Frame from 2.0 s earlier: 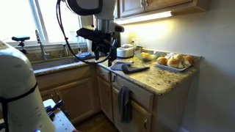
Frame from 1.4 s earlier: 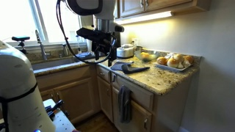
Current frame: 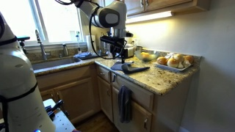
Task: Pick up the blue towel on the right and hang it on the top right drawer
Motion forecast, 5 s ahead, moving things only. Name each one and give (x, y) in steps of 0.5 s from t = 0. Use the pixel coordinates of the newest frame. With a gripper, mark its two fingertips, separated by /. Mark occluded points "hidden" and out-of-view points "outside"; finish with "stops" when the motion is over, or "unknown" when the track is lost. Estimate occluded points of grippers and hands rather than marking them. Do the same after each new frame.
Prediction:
blue towel: (134, 69) (134, 69) (134, 69) (134, 69) (134, 69) (134, 69) (134, 69) (134, 69) (133, 68) (131, 67) (123, 69)
gripper: (123, 63)/(115, 59) (124, 63)/(116, 59) (128, 64)/(120, 61) (135, 67)/(128, 64) (139, 68)/(133, 65) (142, 70)/(136, 67) (144, 72)/(139, 69) (141, 70)/(139, 69) (141, 67)/(140, 66) (137, 60)/(136, 60) (126, 60)/(126, 60)

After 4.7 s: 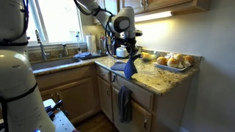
blue towel: (131, 67) (117, 72) (111, 73) (109, 75) (106, 77) (103, 78) (101, 79) (98, 80) (95, 81) (97, 89) (99, 91)
gripper: (133, 59)/(132, 58) (121, 63)/(120, 63) (115, 65)/(114, 65) (115, 66)/(114, 65) (113, 66)/(112, 66) (106, 70)/(106, 69) (103, 71)/(103, 71) (102, 71)/(102, 71) (98, 72)/(98, 72) (99, 80)/(99, 80) (101, 81)/(101, 81)

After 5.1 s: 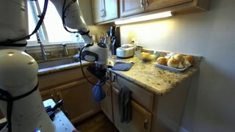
blue towel: (99, 91) (103, 92) (103, 90) (103, 88) (104, 89) (105, 90) (104, 92) (104, 94) (104, 96) (106, 96) (106, 95)
gripper: (102, 82)/(101, 81) (105, 84)/(104, 84) (106, 81)/(105, 81) (105, 79)/(105, 79) (106, 81)/(106, 80) (107, 81)/(106, 81) (106, 84)/(106, 84) (106, 85)/(105, 85) (107, 88)/(106, 87) (109, 88)/(108, 87) (111, 88)/(110, 88)

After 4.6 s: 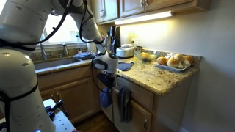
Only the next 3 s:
blue towel: (106, 96) (106, 95) (107, 94) (107, 94) (108, 94) (110, 98) (114, 96)
gripper: (109, 88)/(109, 87) (111, 88)/(110, 88) (109, 87)/(108, 87) (110, 85)/(110, 84) (110, 85)/(110, 84) (111, 86)/(109, 84) (112, 86)/(107, 81)

